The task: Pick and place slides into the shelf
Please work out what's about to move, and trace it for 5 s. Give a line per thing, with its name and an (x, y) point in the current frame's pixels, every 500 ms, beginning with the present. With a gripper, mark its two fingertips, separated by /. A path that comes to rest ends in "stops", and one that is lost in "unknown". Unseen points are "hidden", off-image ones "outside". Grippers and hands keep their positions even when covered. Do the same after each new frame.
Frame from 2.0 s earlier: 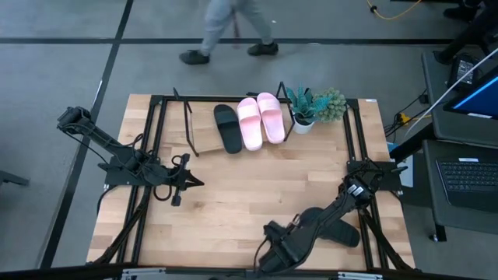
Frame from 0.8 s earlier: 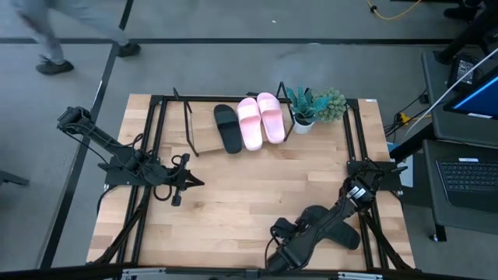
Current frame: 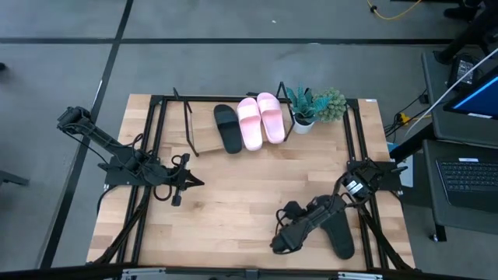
robot's right gripper: (311, 215)/(317, 208) (308, 214)/(314, 208) (307, 213)/(314, 208) (297, 213)/(303, 208) (296, 213)/(302, 208) (289, 220)/(295, 215) (299, 233)/(301, 231) (309, 244)/(311, 243) (316, 252)/(318, 251) (320, 260)/(330, 255) (326, 251)/(338, 248)

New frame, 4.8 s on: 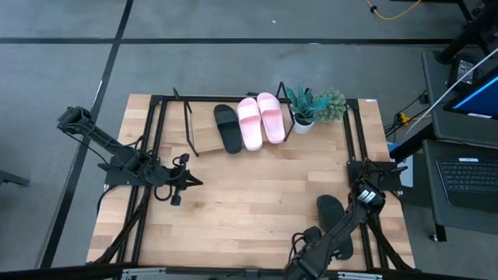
black slide sandal: (335, 227) (335, 226) (338, 223) (341, 221) (327, 223) (308, 222) (276, 213) (250, 214) (236, 208) (226, 199) (229, 179)
robot's left gripper: (203, 184)/(203, 184) (203, 184)/(203, 184) (203, 184)/(203, 184) (203, 184)/(203, 184) (202, 184)/(202, 184) (203, 184)/(203, 184) (202, 187)/(202, 187) (198, 200)/(198, 200) (194, 206)/(194, 206) (192, 209)/(192, 209) (204, 192)/(204, 192)
robot's right gripper: (326, 256)/(338, 252) (330, 246)/(341, 244) (332, 238)/(344, 239) (339, 237)/(350, 238) (344, 236)/(348, 237) (315, 238)/(319, 238) (285, 225)/(288, 224) (256, 230)/(259, 228) (227, 231)/(230, 229) (222, 211)/(223, 208) (224, 190)/(225, 188)

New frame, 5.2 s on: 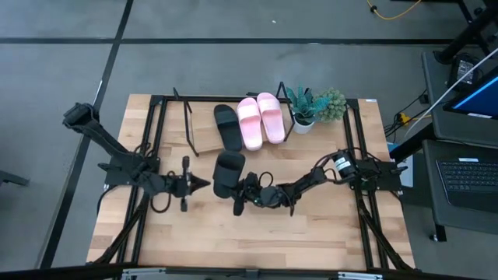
black slide sandal: (228, 174) (226, 170) (223, 159) (221, 156) (220, 157) (220, 156) (220, 154) (220, 154) (220, 153) (216, 150) (214, 143)
robot's left gripper: (210, 185)/(210, 185) (210, 177)/(211, 182) (212, 170)/(213, 178) (215, 171)/(216, 176) (219, 169)/(220, 173) (221, 162)/(221, 165) (219, 158)/(219, 161) (219, 159)/(219, 159) (218, 158)/(218, 158) (216, 152)/(216, 152) (213, 144)/(213, 144)
robot's right gripper: (222, 187)/(223, 185) (220, 182)/(221, 180) (216, 172)/(218, 170) (214, 170)/(215, 167) (214, 169)/(215, 167) (214, 169)/(215, 167) (214, 170)/(215, 167) (213, 170)/(215, 168) (212, 175)/(214, 170) (210, 181)/(213, 174) (212, 192)/(214, 184)

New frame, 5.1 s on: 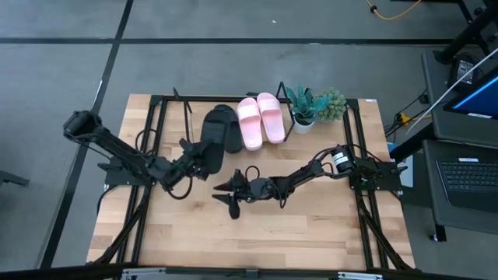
black slide sandal: (213, 142) (214, 127) (213, 122) (213, 118) (210, 118) (208, 124) (204, 127) (205, 130) (204, 132) stops
robot's left gripper: (213, 141)/(213, 141) (214, 123)/(214, 123) (222, 120)/(222, 120) (215, 106)/(215, 106) (211, 107)/(211, 107) (209, 114)/(209, 114) (205, 115)/(205, 115) (207, 118)/(207, 118) (207, 121)/(207, 121) (211, 123)/(211, 125) (211, 119)/(212, 125)

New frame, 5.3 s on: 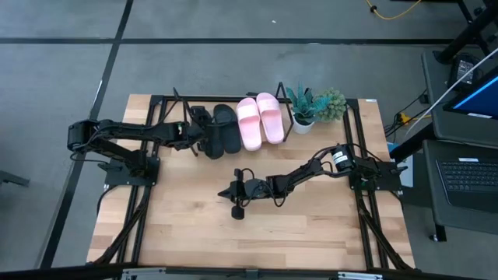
robot's left gripper: (211, 118)/(212, 125) (215, 122)/(216, 129) (224, 126)/(224, 133) (212, 132)/(212, 133) (196, 149)/(196, 149) (192, 161)/(192, 161) (198, 163)/(198, 163) (199, 160)/(199, 160) stops
robot's right gripper: (218, 195)/(218, 195) (218, 195)/(218, 195) (217, 193)/(217, 193) (228, 178)/(228, 178) (264, 167)/(264, 167) (289, 164)/(289, 164) (305, 165)/(305, 165) (306, 170)/(306, 170) (305, 171)/(305, 170) (305, 172)/(305, 170) (314, 173)/(313, 171)

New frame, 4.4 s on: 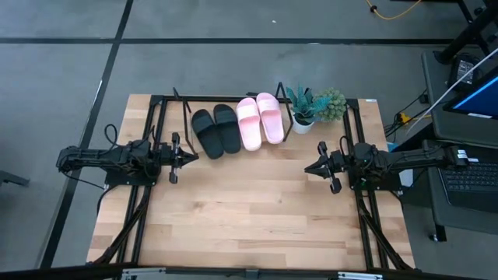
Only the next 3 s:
robot's right gripper: (305, 171)/(305, 170) (312, 173)/(312, 171) stops

